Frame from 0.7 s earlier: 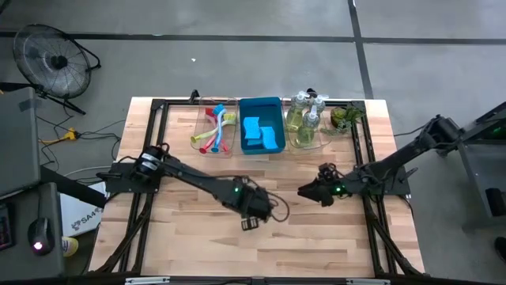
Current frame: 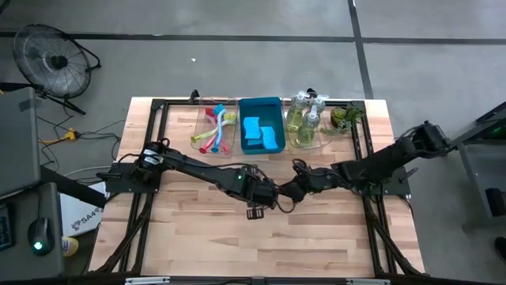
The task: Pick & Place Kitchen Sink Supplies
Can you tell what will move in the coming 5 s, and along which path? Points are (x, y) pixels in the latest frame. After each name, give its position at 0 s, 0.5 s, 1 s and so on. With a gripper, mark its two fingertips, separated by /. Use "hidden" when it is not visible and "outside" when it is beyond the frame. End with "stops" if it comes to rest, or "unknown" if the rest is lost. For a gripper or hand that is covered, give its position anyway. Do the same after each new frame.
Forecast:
blue sponge: hidden hidden hidden hidden hidden (266, 183) (271, 165) (277, 147) (256, 132) (257, 123) (256, 126)
robot's left gripper: (258, 186)/(259, 194) (259, 185)/(259, 193) (260, 185)/(260, 193) (260, 186)/(260, 194) (260, 185)/(258, 201) (238, 165)/(239, 185) (219, 147)/(226, 166) (220, 148)/(226, 168) (225, 143)/(222, 164) (219, 138)/(216, 159) (217, 137)/(215, 158)
robot's right gripper: (276, 192)/(279, 189) (267, 194)/(270, 190) (267, 192)/(268, 190) (267, 190)/(268, 190) (268, 189)/(268, 189) (275, 184)/(275, 184) (292, 173)/(292, 173) (284, 155)/(284, 155) (261, 139)/(261, 139) (262, 127)/(262, 127) (262, 131)/(262, 131)

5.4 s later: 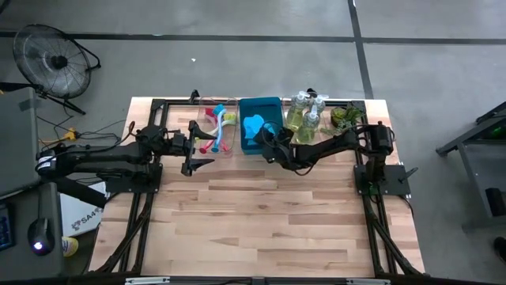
robot's left gripper: (217, 139)/(215, 159) (217, 139)/(215, 159) (217, 138)/(215, 159) (217, 138)/(214, 159) (218, 141)/(217, 162) (207, 146)/(208, 166) (207, 144)/(210, 164) (201, 136)/(205, 157) (193, 133)/(197, 154) (189, 131)/(194, 151) (193, 134)/(197, 153)
robot's right gripper: (262, 131)/(263, 131) (259, 132)/(262, 134) (255, 136)/(260, 139) (265, 137)/(270, 140) (279, 147)/(286, 143) (300, 168)/(301, 162) (315, 154)/(315, 148) (321, 154)/(322, 148) (327, 152)/(327, 145) (322, 155)/(322, 149) (320, 160)/(320, 153)

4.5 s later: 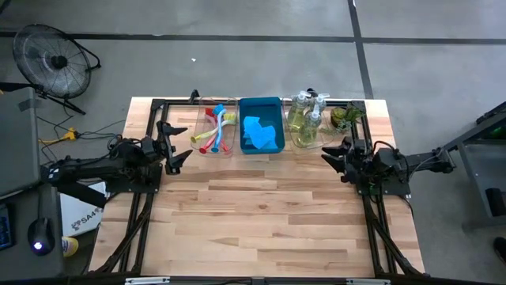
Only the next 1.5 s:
robot's left gripper: (189, 131)/(194, 151) (193, 134)/(197, 153) (199, 139)/(202, 158) (201, 144)/(204, 162)

